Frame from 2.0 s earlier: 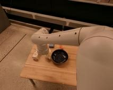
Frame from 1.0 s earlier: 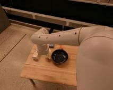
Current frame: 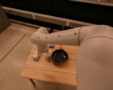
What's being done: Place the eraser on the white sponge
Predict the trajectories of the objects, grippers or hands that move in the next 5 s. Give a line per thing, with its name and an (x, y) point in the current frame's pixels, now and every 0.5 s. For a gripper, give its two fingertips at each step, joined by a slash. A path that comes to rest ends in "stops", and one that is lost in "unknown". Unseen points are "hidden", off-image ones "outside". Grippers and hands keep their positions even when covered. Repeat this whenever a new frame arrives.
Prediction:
robot's right gripper: (39, 56)/(50, 54) (40, 49)/(50, 48) (40, 49)/(50, 48) (41, 45)/(50, 42) (40, 42)/(48, 39) (40, 41)/(48, 38) (41, 41)/(48, 37) (39, 42)/(46, 38) (40, 45)/(45, 41) (41, 47)/(46, 43) (42, 46)/(45, 44)

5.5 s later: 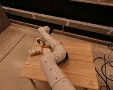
black eraser: (40, 42) (40, 36) hidden hidden (44, 35) (46, 38) (47, 37) (43, 30) (44, 36) (45, 39) (46, 39)
robot's right gripper: (43, 44)/(44, 44) (43, 36)/(44, 36) (42, 35)/(43, 35) (41, 31)/(41, 31) (45, 35)/(46, 35) (49, 39)/(49, 39) (48, 37)/(48, 37) (45, 32)/(45, 31) (46, 38)/(46, 38) (47, 40)/(47, 40) (48, 41)/(49, 41)

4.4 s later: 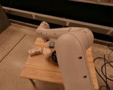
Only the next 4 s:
black eraser: (45, 39) (45, 39) (50, 40) (51, 42) (51, 44) (51, 44) hidden hidden (51, 43)
robot's right gripper: (47, 40)/(48, 40) (47, 41)/(48, 40) (51, 42)/(52, 41) (52, 43)/(52, 43) (53, 45)/(53, 45) (50, 46)/(54, 44) (48, 46)/(55, 44) (48, 46)/(55, 43) (44, 40)/(51, 37)

